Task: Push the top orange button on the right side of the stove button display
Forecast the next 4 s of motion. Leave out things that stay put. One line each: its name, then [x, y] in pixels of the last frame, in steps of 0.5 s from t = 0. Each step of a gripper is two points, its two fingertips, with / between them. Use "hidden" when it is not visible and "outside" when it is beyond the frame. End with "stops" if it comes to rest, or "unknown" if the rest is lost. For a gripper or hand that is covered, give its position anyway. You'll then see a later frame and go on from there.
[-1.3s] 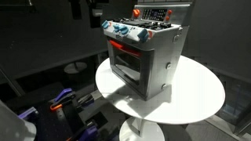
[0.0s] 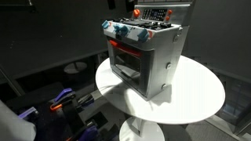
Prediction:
black robot gripper: [112, 9]/[130, 11] [130, 8]/[148, 11] [149, 8]/[167, 10] [160, 9]/[177, 11] [166, 11]/[182, 13] [169, 13]/[185, 13] [169, 13]/[186, 14] [166, 9]/[185, 6] outside

